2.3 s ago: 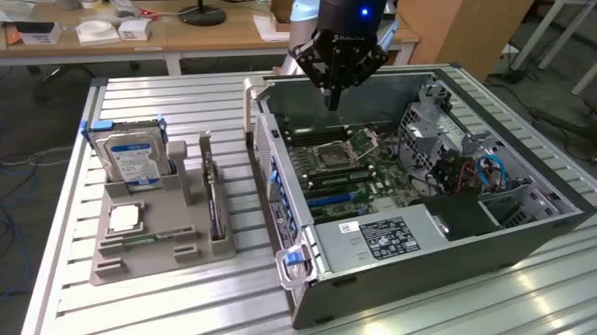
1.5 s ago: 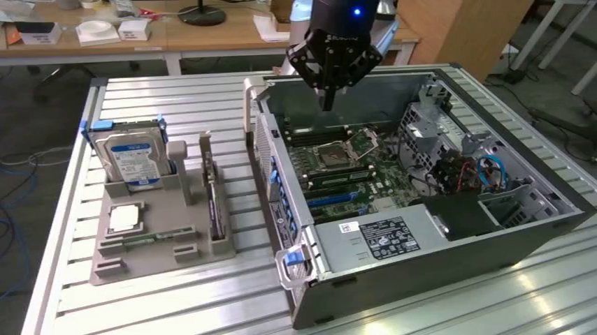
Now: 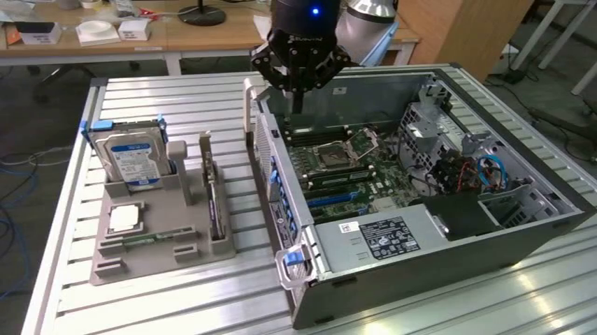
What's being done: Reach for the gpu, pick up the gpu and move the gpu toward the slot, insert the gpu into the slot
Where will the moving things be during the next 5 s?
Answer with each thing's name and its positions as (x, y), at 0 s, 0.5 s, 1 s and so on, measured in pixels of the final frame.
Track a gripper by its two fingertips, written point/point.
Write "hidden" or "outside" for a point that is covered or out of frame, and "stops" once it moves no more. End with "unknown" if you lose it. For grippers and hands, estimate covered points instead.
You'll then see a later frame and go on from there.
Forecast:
gripper: (295, 112)/(295, 112) (285, 113)/(284, 113) (273, 114)/(273, 114) (262, 115)/(262, 115) (250, 116)/(250, 116) (238, 117)/(238, 117) (226, 119)/(225, 119) (213, 120)/(213, 120) (210, 121)/(210, 121) stops

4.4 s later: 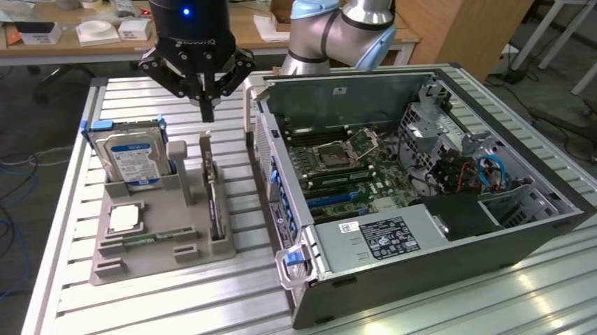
gripper: (209, 121)/(208, 121) (209, 121)/(208, 121) (209, 121)/(208, 121) (208, 121)/(208, 121) (204, 121)/(204, 121) (199, 122)/(199, 122) (199, 122)/(199, 122) (199, 122)/(199, 122) (199, 122)/(198, 122) (206, 122)/(191, 122) (214, 121)/(183, 122)

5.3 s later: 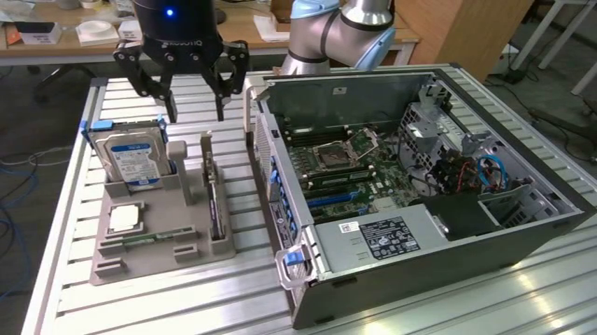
gripper: (217, 120)/(179, 122) (218, 122)/(176, 125) (218, 125)/(176, 130) (218, 129)/(177, 135) (218, 134)/(178, 141) (218, 138)/(179, 146) (219, 143)/(180, 150) (219, 148)/(181, 155) (219, 152)/(182, 159) (220, 156)/(183, 163) (220, 160)/(184, 168)

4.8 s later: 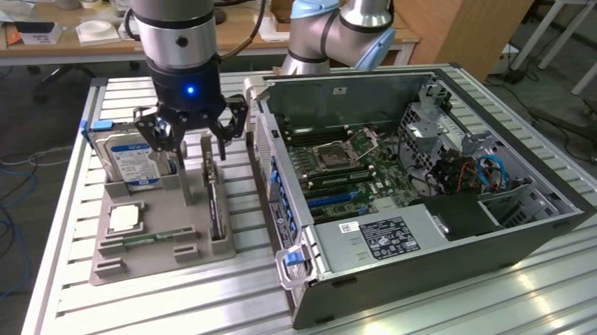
gripper: (220, 159)/(183, 166) (221, 163)/(184, 169) (221, 165)/(185, 170) (221, 165)/(185, 170) (221, 166)/(185, 171) (222, 169)/(186, 175) (222, 172)/(187, 177) (222, 176)/(187, 181) (223, 179)/(188, 185) (223, 183)/(189, 188) (224, 186)/(189, 191)

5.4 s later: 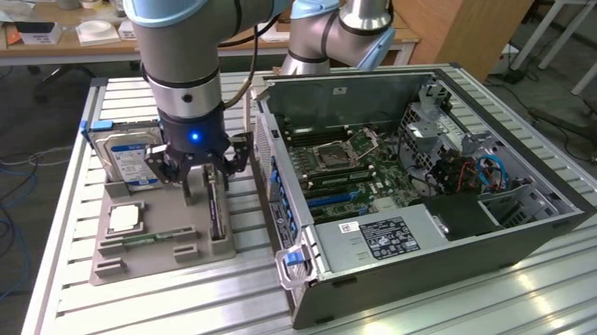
gripper: (224, 189)/(189, 194) (224, 192)/(190, 198) (225, 195)/(191, 201) (225, 198)/(191, 204) (225, 201)/(192, 207) (225, 201)/(192, 207) (225, 202)/(192, 207) (220, 203)/(198, 207) (215, 205)/(204, 207) stops

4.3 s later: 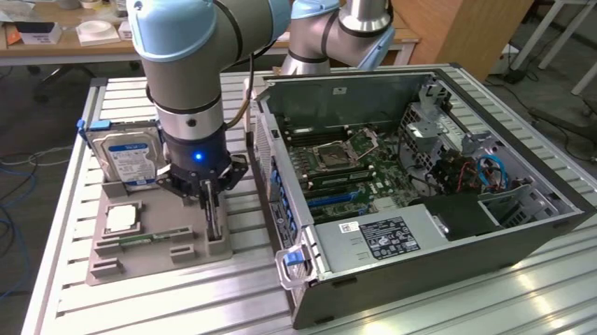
graphics card: (212, 210) (212, 210) (212, 210) (211, 208) (209, 200) (208, 192) (206, 183) (204, 174) (202, 162) (201, 151) (199, 141)
gripper: (214, 205)/(204, 206) (214, 205)/(204, 207) (214, 205)/(204, 206) (214, 203)/(204, 205) (213, 195)/(202, 197) (212, 187)/(201, 188) (210, 178)/(199, 179) (209, 168)/(197, 169) (207, 157)/(195, 158) (206, 145)/(193, 147) (205, 138)/(192, 139)

